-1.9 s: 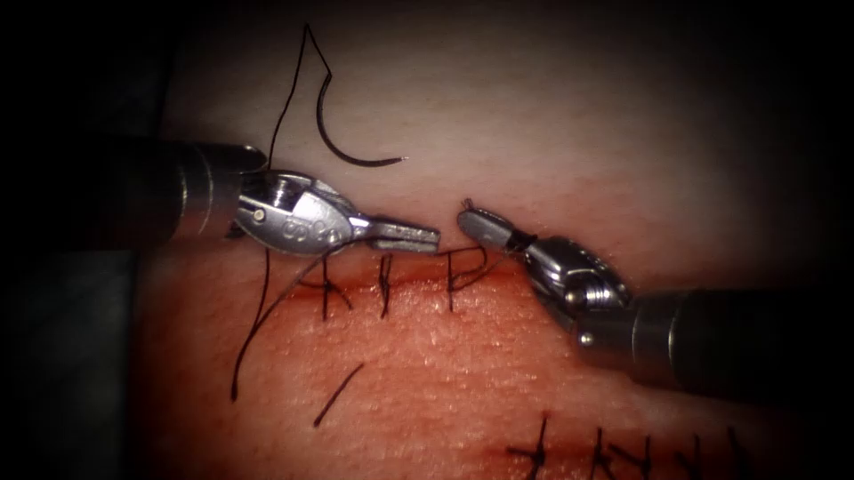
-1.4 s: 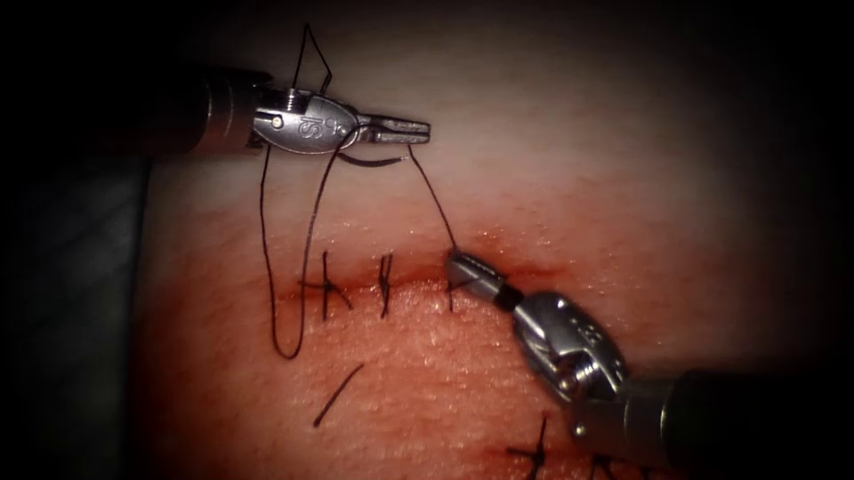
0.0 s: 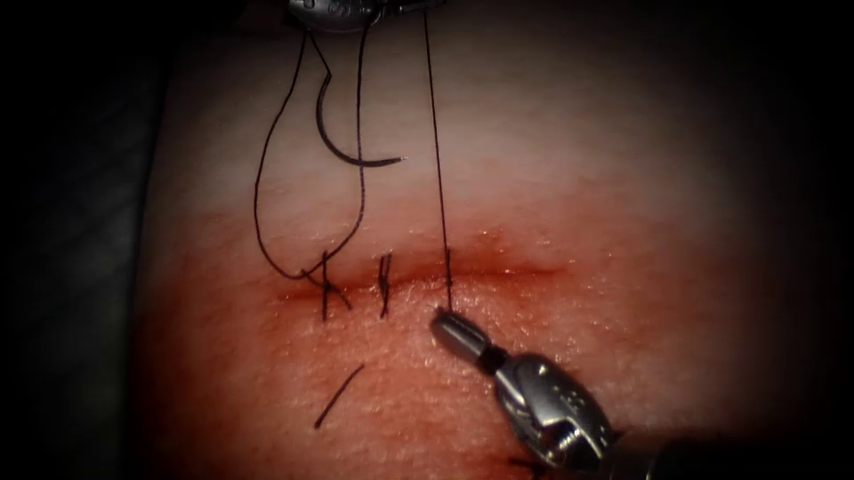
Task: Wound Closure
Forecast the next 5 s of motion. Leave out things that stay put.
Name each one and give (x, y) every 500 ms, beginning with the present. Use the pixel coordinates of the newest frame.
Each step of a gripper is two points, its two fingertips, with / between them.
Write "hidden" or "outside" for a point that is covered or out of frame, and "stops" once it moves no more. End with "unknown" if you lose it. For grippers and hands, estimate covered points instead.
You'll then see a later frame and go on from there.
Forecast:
long black suture thread: (340, 163) (337, 175) (331, 187) (317, 192) (301, 191) (295, 188) (296, 188) (292, 191) (243, 227) (233, 264) (237, 253)
short black thread piece: (444, 319) (442, 339) (442, 347) stops
left gripper: (442, 0)/(443, 1) (424, 26)/(426, 34) (410, 66)/(413, 79) (402, 89)/(405, 106) (396, 94)/(399, 113) (395, 91)/(398, 111) (404, 93)/(406, 115) (406, 100)/(407, 121) (336, 248)/(337, 267) (301, 448)/(294, 478) (288, 318)/(287, 460)
right gripper: (440, 313)/(434, 324) (457, 310)/(435, 365) (461, 299)/(436, 373) (455, 275)/(430, 345) (447, 245)/(419, 310) (428, 225)/(396, 285) (402, 212)/(371, 272) (387, 213)/(378, 224) (460, 196)/(428, 260) (554, 217)/(532, 289) (543, 223)/(525, 294)

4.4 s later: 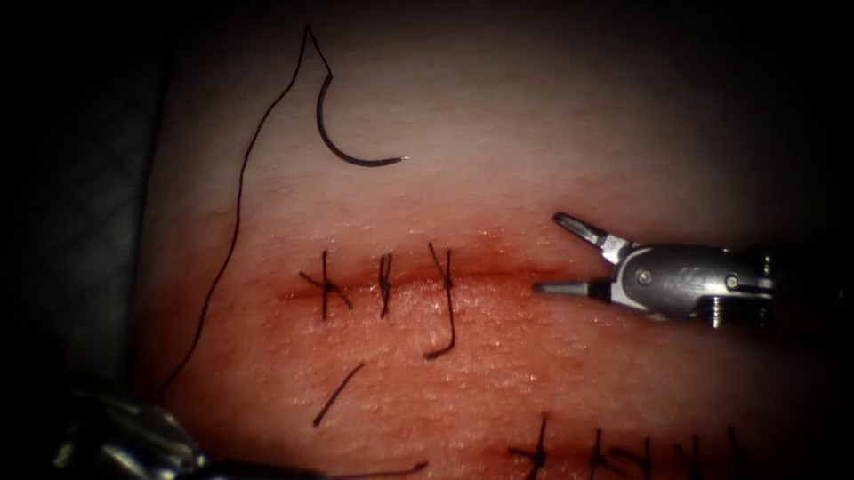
short black thread piece: (443, 349) (443, 349) (443, 349) (443, 349) (443, 349) (422, 341) hidden hidden hidden (413, 394) (419, 443)
left gripper: (310, 478)/(302, 478) (268, 325)/(264, 478) (367, 287)/(379, 380) (442, 332)/(455, 399) (447, 329)/(456, 372) (427, 336)/(427, 344) (431, 328)/(431, 337) (436, 320)/(436, 331) (434, 327)/(434, 338) (414, 384)/(417, 402) (402, 401)/(406, 459)
right gripper: (556, 216)/(534, 288) (544, 220)/(526, 291) (538, 236)/(520, 308) (540, 249)/(522, 320) (536, 253)/(519, 325) (512, 271)/(498, 344) (462, 271)/(456, 334) (411, 272)/(414, 323) (386, 268)/(391, 317) (471, 255)/(458, 325) (570, 262)/(551, 332)

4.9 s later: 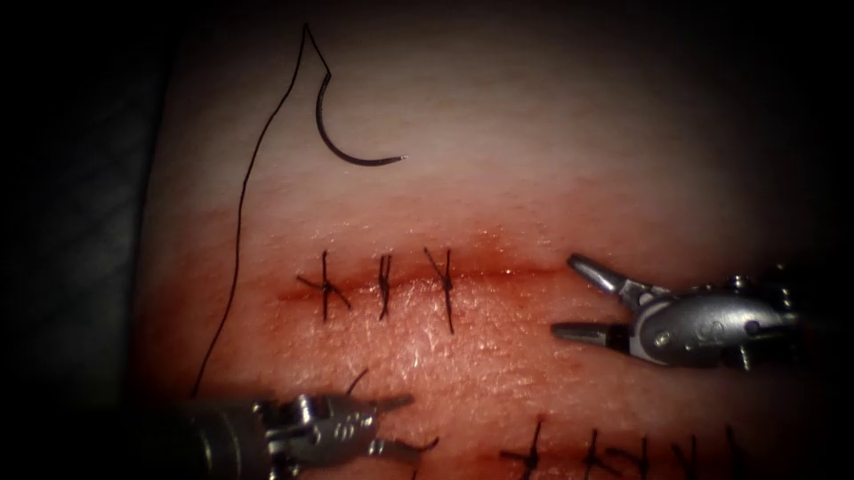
curved suture needle: (344, 135) (344, 135) (344, 135) (344, 135) (346, 137) (355, 151) (364, 165) (384, 182) (417, 213) (400, 241) (380, 256)
long black suture thread: (237, 253) (237, 253) (237, 253) (237, 253) (238, 252) (242, 248) (245, 244) (261, 231) (306, 199) (315, 198) (308, 203)
left gripper: (412, 399)/(419, 453) (359, 409)/(354, 478) (363, 299)/(365, 371) (368, 188)/(376, 263) (374, 107)/(386, 179) (390, 144)/(397, 196) (406, 181)/(408, 213) (431, 222)/(429, 239) (454, 276)/(452, 296) (422, 317)/(416, 338) (394, 336)/(388, 356)
right gripper: (570, 260)/(551, 329) (568, 272)/(551, 343) (584, 280)/(564, 355) (600, 288)/(578, 367) (612, 293)/(588, 375) (609, 285)/(588, 366) (607, 276)/(587, 357) (600, 254)/(583, 332) (559, 212)/(549, 274) (486, 220)/(486, 263) (412, 229)/(418, 265)

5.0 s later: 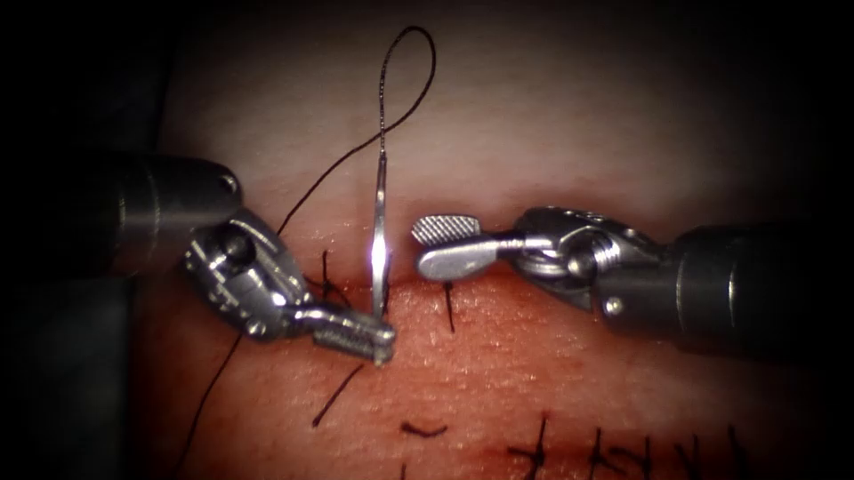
curved suture needle: (380, 256) (382, 263) (386, 267) (413, 256) (440, 245) (497, 230) (531, 210) (523, 197) (520, 203) (516, 212) (510, 230)
long black suture thread: (308, 203) (308, 205) (310, 207) (325, 204) (341, 201) (376, 209) (396, 220) (389, 233) (389, 245) (394, 252) (399, 267)
left gripper: (394, 336)/(388, 356) (398, 343)/(391, 363) (402, 347)/(396, 368) (396, 302)/(378, 387) (390, 258)/(360, 406) (459, 277)/(445, 360) (511, 296)/(511, 319) (508, 299)/(509, 314) (505, 308)/(507, 317) (501, 314)/(502, 323) (496, 318)/(496, 327)
right gripper: (412, 229)/(418, 265) (379, 228)/(379, 264) (358, 229)/(360, 264) (382, 221)/(383, 244) (406, 212)/(405, 224) (467, 184)/(465, 199) (508, 152)/(506, 173) (506, 139)/(502, 163) (499, 151)/(495, 175) (491, 162)/(487, 186) (485, 184)/(479, 207)

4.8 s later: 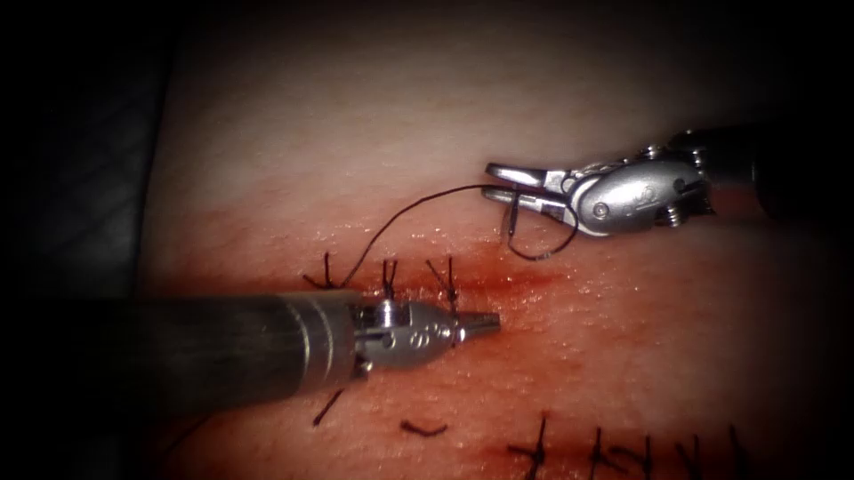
curved suture needle: (514, 217) (504, 250) (498, 278) (503, 287) (509, 296) (501, 295) (485, 285) (496, 282) (507, 281) (504, 275) (503, 268)
long black suture thread: (398, 256) (402, 283) (406, 305) (410, 311) (414, 317) (410, 313) (401, 296) (408, 292) (415, 298) (410, 296) (406, 289)
left gripper: (499, 317)/(499, 327) (491, 319)/(491, 328) (484, 320)/(484, 329) (479, 318)/(480, 329) (475, 317)/(476, 328) (473, 316)/(474, 328) (472, 315)/(472, 328) (465, 315)/(466, 329) (462, 314)/(463, 327) (469, 311)/(470, 323) (470, 311)/(471, 323)
right gripper: (487, 168)/(482, 192) (481, 209)/(476, 231) (477, 242)/(472, 262) (482, 248)/(477, 268) (487, 253)/(483, 273) (481, 251)/(477, 271) (470, 242)/(466, 261) (480, 237)/(475, 271) (503, 239)/(495, 299) (527, 247)/(519, 313) (509, 226)/(500, 293)

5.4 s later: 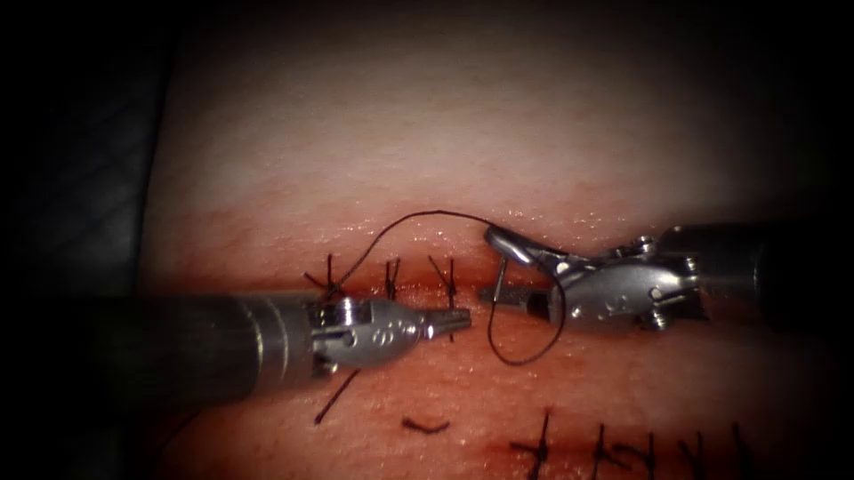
curved suture needle: (502, 269) (496, 269) (498, 260) (507, 256) (516, 252) (503, 253) (500, 265) (498, 263) (486, 257) (487, 268) (488, 275)
long black suture thread: (406, 289) (403, 289) (404, 269) (408, 263) (411, 256) (401, 254) (397, 261) (394, 261) (379, 261) (387, 271) (390, 276)
short black thread piece: (426, 427) (426, 427) (424, 431) (425, 433) (426, 435) (422, 438) (420, 441) (420, 445) (420, 451) stops
left gripper: (470, 313)/(471, 324) (470, 313)/(471, 325) (471, 317)/(472, 328) (491, 321)/(492, 331) (511, 325)/(511, 335) (495, 341)/(495, 350) (485, 350)/(485, 359) (486, 354)/(486, 364) (487, 360)/(486, 369) stops
right gripper: (487, 232)/(478, 296) (475, 231)/(470, 263) (475, 227)/(471, 249) (486, 221)/(482, 245) (496, 215)/(494, 241) (477, 214)/(473, 242) (476, 225)/(470, 252) (478, 225)/(472, 248) (462, 239)/(456, 252) (466, 271)/(462, 279) (467, 279)/(463, 287)

